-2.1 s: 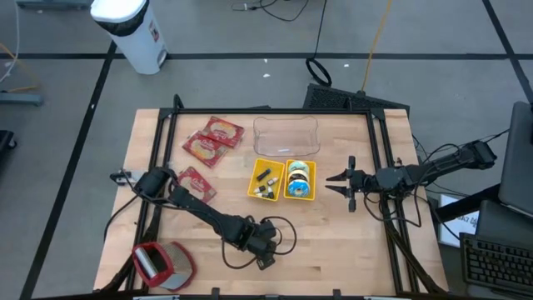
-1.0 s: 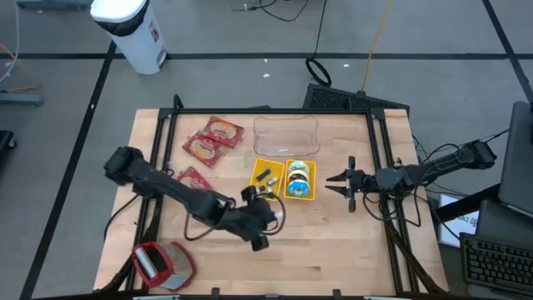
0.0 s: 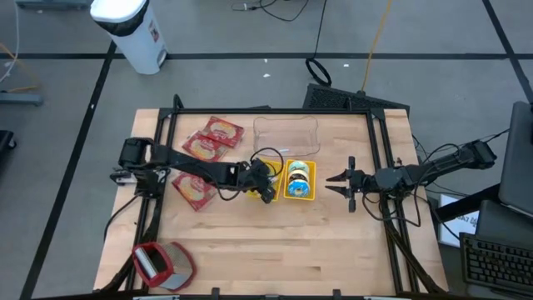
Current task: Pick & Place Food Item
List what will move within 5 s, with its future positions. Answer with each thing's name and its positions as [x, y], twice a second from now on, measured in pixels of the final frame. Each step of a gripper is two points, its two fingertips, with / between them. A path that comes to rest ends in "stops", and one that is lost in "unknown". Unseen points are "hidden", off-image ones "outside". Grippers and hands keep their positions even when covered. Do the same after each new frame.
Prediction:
red snack packet: [194, 188] [194, 188] [194, 188] [194, 188] [194, 188] [195, 188] [199, 189] [202, 189] [223, 175] [256, 151] [271, 145]
robot's left gripper: [269, 179]/[271, 181] [270, 180]/[272, 182] [263, 173]/[271, 182] [212, 186]/[225, 192] [209, 192]/[219, 200] [198, 191]/[209, 198] [192, 190]/[203, 197] [204, 196]/[204, 196] [223, 174]/[223, 174] [243, 142]/[243, 142] [265, 128]/[265, 128]

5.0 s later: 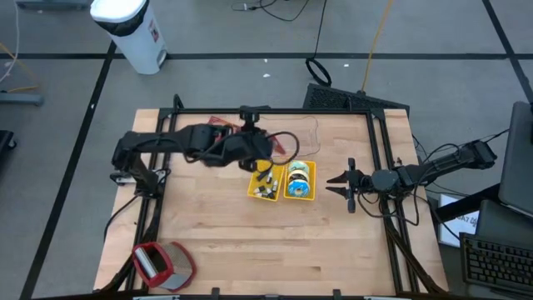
red snack packet: [271, 145] hidden hidden [297, 137] [296, 138] [294, 139] stops
robot's left gripper: [265, 128]/[265, 128] [271, 112]/[271, 112] [297, 121]/[297, 122] [303, 130]/[303, 130] [288, 136]/[288, 136] [287, 130]/[287, 131] [281, 122]/[281, 135] [276, 130]/[277, 147] [256, 125]/[260, 141] [222, 131]/[234, 139] [201, 122]/[215, 123]

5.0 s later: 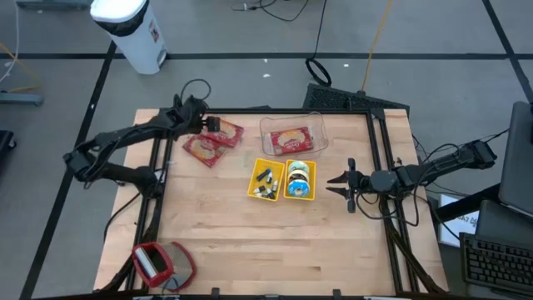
red snack packet: [223, 132] [223, 132] [226, 132] [227, 133] [231, 122] [239, 103] [249, 103] [264, 116] [281, 124] [295, 130] [297, 134]
robot's left gripper: [201, 122]/[215, 123] [199, 126]/[211, 127] [204, 132]/[215, 133] [209, 133]/[211, 133] [213, 120]/[213, 120] [219, 100]/[219, 100] [231, 99]/[231, 99] [252, 118]/[252, 118] [266, 124]/[266, 124] [288, 127]/[288, 127] [289, 133]/[289, 133]

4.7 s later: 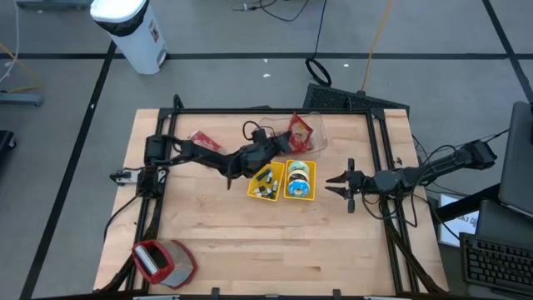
red snack packet: [300, 133] [296, 135] [297, 137] [296, 140] [292, 146] stops
robot's left gripper: [290, 131]/[290, 131] [289, 132]/[289, 132] [290, 134]/[294, 134] [291, 125]/[299, 130] [264, 123]/[273, 131] [208, 140]/[219, 144] [196, 153]/[207, 156] [208, 160]/[217, 165] [209, 163]/[218, 168] [212, 167]/[214, 168] [226, 154]/[226, 154]

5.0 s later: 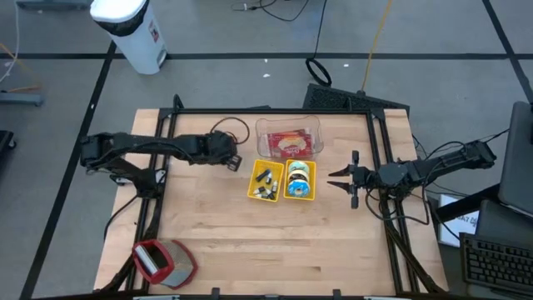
red snack packet: hidden [247, 121] [263, 124] [275, 129] [279, 133] [283, 138] [284, 145] stops
robot's left gripper: [226, 154]/[226, 154] [244, 132]/[244, 132] [265, 129]/[265, 129] [275, 137]/[275, 137] [286, 139]/[286, 139] [292, 136]/[298, 139] [278, 128]/[273, 140] [236, 160]/[232, 180] [218, 166]/[213, 185] [211, 164]/[208, 182] [210, 164]/[208, 181]
robot's right gripper: [328, 180]/[328, 176] [328, 180]/[328, 176] [328, 180]/[328, 176] [328, 180]/[328, 176] [328, 180]/[328, 176] [328, 180]/[328, 176] [329, 179]/[330, 174] [339, 174]/[339, 169] [347, 170]/[347, 165] [348, 169]/[348, 164] [335, 181]/[335, 177]

